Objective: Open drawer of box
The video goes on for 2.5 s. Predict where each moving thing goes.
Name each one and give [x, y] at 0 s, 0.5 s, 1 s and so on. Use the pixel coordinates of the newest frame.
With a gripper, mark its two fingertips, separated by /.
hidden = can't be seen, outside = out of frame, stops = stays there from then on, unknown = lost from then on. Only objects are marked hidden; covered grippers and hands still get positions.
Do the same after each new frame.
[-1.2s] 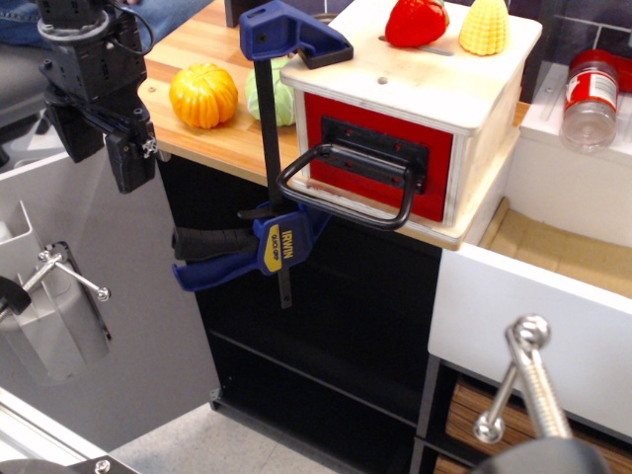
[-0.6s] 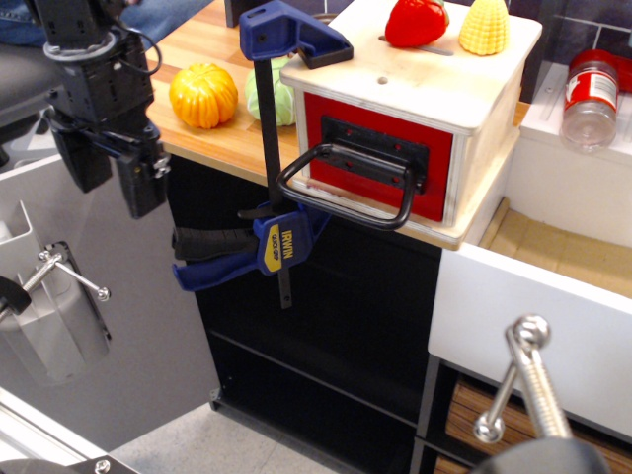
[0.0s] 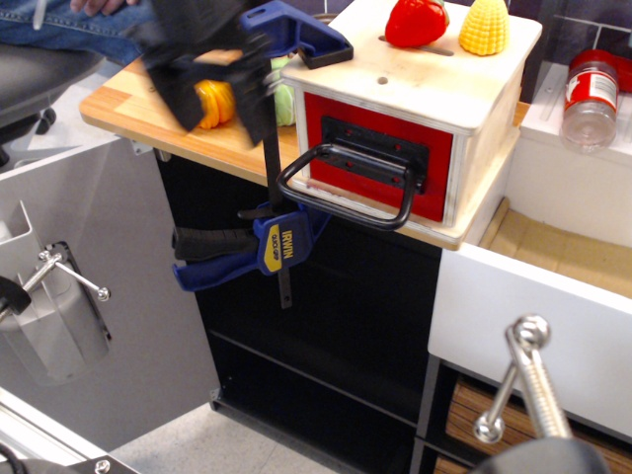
red-fronted wooden drawer with black handle: [389, 140] [389, 140] [389, 140] [373, 164] [357, 187] [341, 211]
black robot gripper: [189, 129]/[258, 144] [288, 158]/[363, 171] [309, 199]/[381, 213] [286, 235]/[358, 253] [263, 271]/[335, 294] [240, 307]/[313, 334]

